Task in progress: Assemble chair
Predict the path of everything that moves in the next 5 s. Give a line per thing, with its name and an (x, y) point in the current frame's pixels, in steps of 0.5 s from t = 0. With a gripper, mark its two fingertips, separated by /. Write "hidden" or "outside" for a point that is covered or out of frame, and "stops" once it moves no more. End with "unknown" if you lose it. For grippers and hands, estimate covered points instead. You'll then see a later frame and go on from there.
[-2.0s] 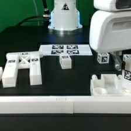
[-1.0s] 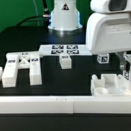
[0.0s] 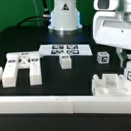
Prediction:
gripper: (129, 68)/outside (123, 66)/outside (123, 68)/outside (123, 70)/outside (123, 73)/outside (129, 71)/outside (127, 70)/outside (129, 69)/outside (127, 69)/outside (120, 69)/outside (121, 71)/outside

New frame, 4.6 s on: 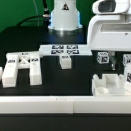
gripper: (120, 70)/outside (121, 72)/outside (120, 74)/outside (127, 72)/outside (125, 72)/outside (128, 71)/outside (125, 70)/outside (122, 71)/outside (122, 73)/outside (124, 74)/outside (129, 73)/outside

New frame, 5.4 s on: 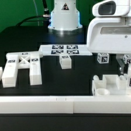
white chair seat: (114, 89) (114, 89) (114, 89) (114, 89) (114, 89) (114, 89) (111, 89) (112, 89) (113, 89) (114, 89) (114, 89)
gripper: (128, 73)/outside (130, 72)/outside (122, 71)/outside (121, 73)/outside (121, 76)/outside (123, 77)/outside (127, 76)/outside (126, 75)/outside (128, 74)/outside (125, 72)/outside (122, 74)/outside

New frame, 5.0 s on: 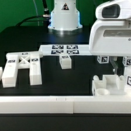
white chair seat: (114, 89) (114, 89) (114, 89) (112, 88) (112, 87) (105, 86) (103, 86) (104, 86) stops
white chair leg: (130, 81) (130, 81) (130, 81) (130, 82) (129, 81) (119, 80) (117, 80) (118, 81) stops
gripper: (122, 74)/outside (122, 77)/outside (125, 78)/outside (128, 77)/outside (125, 75)/outside (114, 73)/(127, 77) (107, 67)/outside (98, 55)/(128, 59) (94, 50)/(122, 51) (63, 46)/(88, 46) (56, 51)/(79, 51)

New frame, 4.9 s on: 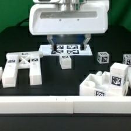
white chair leg: (65, 61) (65, 61) (65, 61) (65, 61) (65, 61) (65, 61) (65, 61) (66, 59) (70, 52) (73, 47) (78, 45)
gripper: (57, 50)/(81, 49) (57, 53)/(79, 52) (54, 54)/(76, 53) (55, 55)/(76, 54) (53, 55)/(74, 54) (53, 56)/(74, 55) (55, 61)/(75, 60) (57, 63)/(72, 62) (61, 60)/(70, 59) (69, 43)/(79, 44) (73, 45)/(84, 45)

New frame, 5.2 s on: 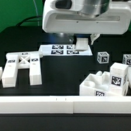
white chair leg: (118, 81) (118, 81) (118, 81) (118, 81) (118, 81) (118, 81) (118, 81) (119, 79) (119, 79) (121, 79) (121, 79)
white chair leg: (81, 45) (81, 51) (85, 54) (86, 55) (90, 54) (94, 55) (94, 61) (93, 68) (93, 70) (92, 72) (92, 72)
gripper: (76, 43)/(87, 43) (76, 48)/(87, 48) (81, 47)/(93, 47) (80, 47)/(93, 47) (84, 44)/(97, 44) (88, 45)/(101, 45) (88, 50)/(101, 50) (88, 58)/(101, 59) (89, 61)/(101, 61) (84, 61)/(107, 62) (79, 54)/(108, 56)

